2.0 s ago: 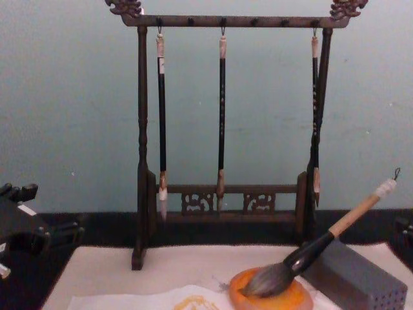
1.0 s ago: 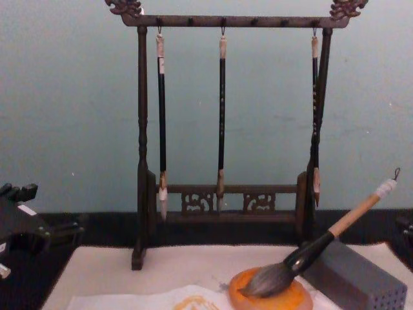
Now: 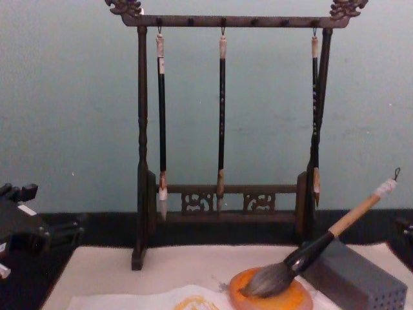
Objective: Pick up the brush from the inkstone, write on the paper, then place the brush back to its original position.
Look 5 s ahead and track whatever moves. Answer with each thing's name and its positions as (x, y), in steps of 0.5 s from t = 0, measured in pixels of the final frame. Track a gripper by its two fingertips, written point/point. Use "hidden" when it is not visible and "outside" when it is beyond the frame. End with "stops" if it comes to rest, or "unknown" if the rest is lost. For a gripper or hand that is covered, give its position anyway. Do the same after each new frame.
right gripper: (399, 229)/(412, 210) (399, 229)/(412, 210) (398, 223)/(412, 209) (379, 208)/(412, 208) (358, 196)/(400, 216) (349, 185)/(385, 220) (346, 187)/(379, 221) (344, 186)/(378, 221) (350, 192)/(374, 215) (354, 194)/(368, 205) (353, 187)/(365, 196)

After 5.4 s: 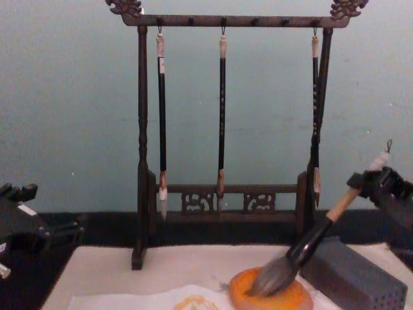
large calligraphy brush with wooden handle: (317, 232) (306, 199) (280, 180) (235, 185) (199, 196) (169, 212) (157, 232) (154, 240) (152, 239) (152, 233) (152, 228)
right gripper: (352, 181)/(363, 189) (335, 142)/(347, 147) (301, 118)/(314, 120) (247, 119)/(262, 121) (205, 130)/(220, 129) (171, 146)/(188, 144) (158, 164)/(176, 161) (155, 172)/(173, 169) (153, 173)/(170, 169) (152, 170)/(169, 167) (151, 167)/(168, 164)

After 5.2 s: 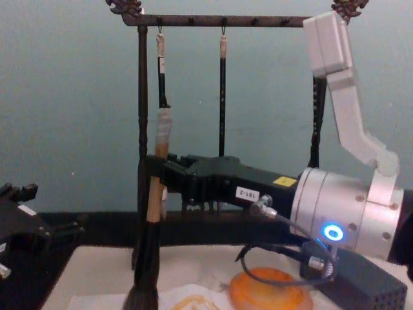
large calligraphy brush with wooden handle: (152, 226) (152, 223) (151, 221) (154, 215) (174, 206) (217, 193) (260, 180) (294, 184) (313, 213) (319, 222) (315, 231)
right gripper: (150, 165)/(167, 163) (148, 165)/(164, 162) (146, 165)/(162, 162) (147, 160)/(164, 157) (170, 150)/(186, 149) (224, 136)/(239, 136) (277, 121)/(292, 124) (320, 126)/(333, 130) (347, 159)/(359, 165) (355, 173)/(366, 181) (350, 183)/(361, 191)

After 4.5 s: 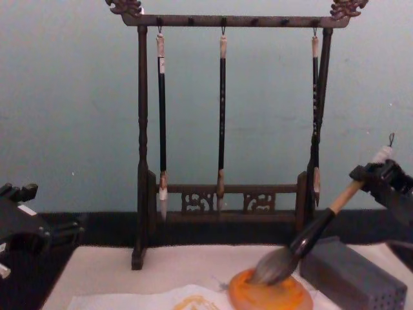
large calligraphy brush with wooden handle: (319, 222) (315, 231) (315, 235) (316, 239) (315, 242) (311, 246) stops
right gripper: (355, 173)/(366, 181) (350, 183)/(361, 191) (351, 188)/(362, 197) (352, 194)/(363, 202) (349, 191)/(368, 208) (344, 183)/(375, 217) (342, 179)/(378, 220) (349, 181)/(386, 220) (353, 195)/(396, 216) (341, 216)/(392, 212) (335, 229)/(389, 214)

